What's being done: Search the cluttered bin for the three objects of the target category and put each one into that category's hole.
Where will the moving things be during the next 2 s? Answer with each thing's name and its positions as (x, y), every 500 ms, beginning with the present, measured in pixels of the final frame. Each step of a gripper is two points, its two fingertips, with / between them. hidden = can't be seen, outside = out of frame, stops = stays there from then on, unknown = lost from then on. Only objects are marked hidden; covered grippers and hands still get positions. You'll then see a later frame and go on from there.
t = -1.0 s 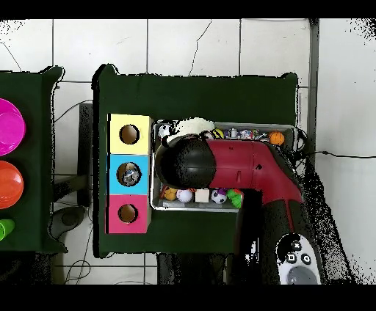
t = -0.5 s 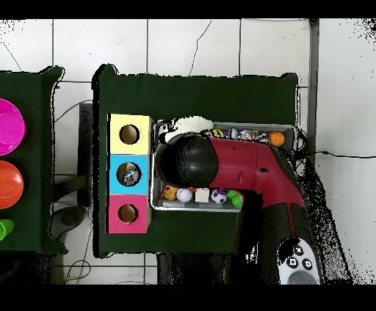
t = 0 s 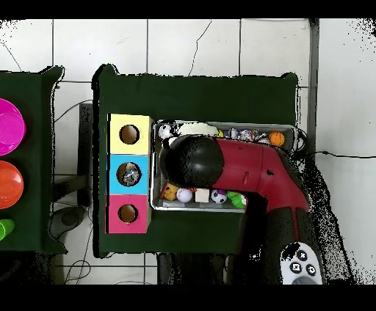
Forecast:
gripper: (199, 150)/(199, 150) (214, 169)/(214, 169) (237, 162)/(237, 162) (253, 161)/(253, 161) (260, 164)/(260, 164)

